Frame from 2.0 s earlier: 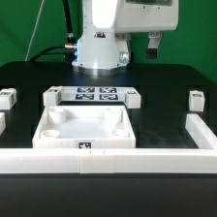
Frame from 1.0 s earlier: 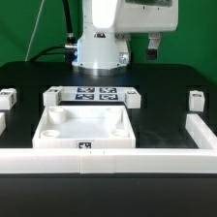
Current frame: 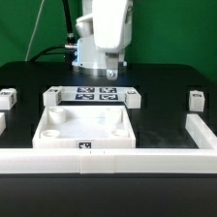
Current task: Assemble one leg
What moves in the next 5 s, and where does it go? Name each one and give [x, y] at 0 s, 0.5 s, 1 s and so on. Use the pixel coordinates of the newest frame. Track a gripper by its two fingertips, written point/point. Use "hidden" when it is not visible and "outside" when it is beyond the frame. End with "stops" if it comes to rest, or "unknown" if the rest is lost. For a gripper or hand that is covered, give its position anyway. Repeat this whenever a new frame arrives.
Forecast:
white square tabletop: [85, 129] [85, 129] [85, 129] [85, 129] [81, 131] [80, 131] [112, 132] [139, 132] [149, 132] stops
robot gripper: [112, 80]/[115, 72] [99, 94]/[100, 85] [96, 116]/[97, 104] [92, 123]/[94, 110] [93, 118]/[94, 115] [93, 118]/[94, 115] [117, 119]/[116, 115] [143, 120]/[141, 116] [153, 120]/[152, 117] [154, 124]/[151, 114] [154, 126]/[149, 112]

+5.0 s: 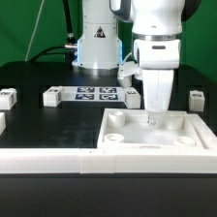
robot gripper: [154, 126]/[149, 112] [156, 110]/[152, 99] [169, 100]/[154, 95] [184, 92]/[155, 94] [196, 87]/[158, 92] [203, 89]/[165, 90] [211, 90]/[173, 88] [208, 94]/[177, 93] [206, 99]/[181, 98] [203, 102]/[184, 101] [201, 102]/[185, 101]

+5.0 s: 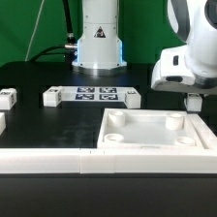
white table leg with tags: [193, 101] [184, 93] [182, 92] [170, 86] [165, 80] [171, 80] [175, 82] [184, 82] [188, 94] [186, 103] [191, 115]
robot gripper: [201, 102]/[185, 101] [192, 92]/[175, 92] [190, 91]/[172, 91] [179, 85]/[160, 86] [176, 76]/[156, 78] [181, 75]/[160, 78] [185, 77]/[164, 80] [195, 77]/[172, 81] [199, 88]/[176, 93] [197, 97]/[173, 103] [202, 108]/[178, 113]

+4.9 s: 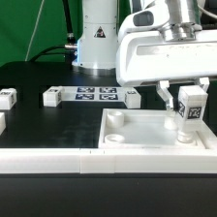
white square tabletop: [149, 133] [149, 133] [148, 133] [148, 133] [148, 133] [148, 133] [148, 133] [149, 133] [149, 133] [153, 133] [154, 133]
white table leg with tags: [191, 113] [192, 121] stops
robot gripper: [202, 106]/[177, 111] [202, 114]/[178, 119] [201, 114]/[174, 120] [205, 115]/[167, 121] [209, 113]/[164, 120] [213, 106]/[166, 114] [211, 102]/[165, 112] [207, 102]/[169, 111] [203, 103]/[175, 110] [203, 107]/[177, 109] [204, 110]/[179, 106]

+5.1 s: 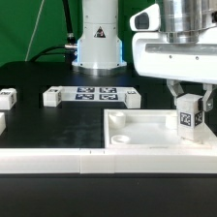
robot gripper: [204, 111]/[180, 106] [203, 112]/[182, 104] [215, 112]/[170, 108] [215, 109]/[170, 112] [212, 110]/[176, 113] [209, 111]/[183, 114] [206, 115]/[179, 111] [206, 117]/[185, 109] [210, 118]/[182, 108] [215, 117]/[173, 108] [215, 116]/[171, 113]

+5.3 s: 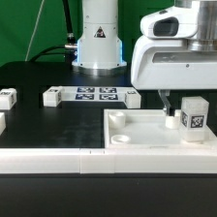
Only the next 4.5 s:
robot gripper: [215, 115]/[170, 116] [212, 116]/[178, 116] [209, 117]/[182, 115] [206, 121]/[184, 113] [205, 123]/[187, 110] [212, 126]/[185, 107] [215, 123]/[181, 108] [215, 118]/[179, 113] [215, 116]/[184, 116] [213, 116]/[186, 116]

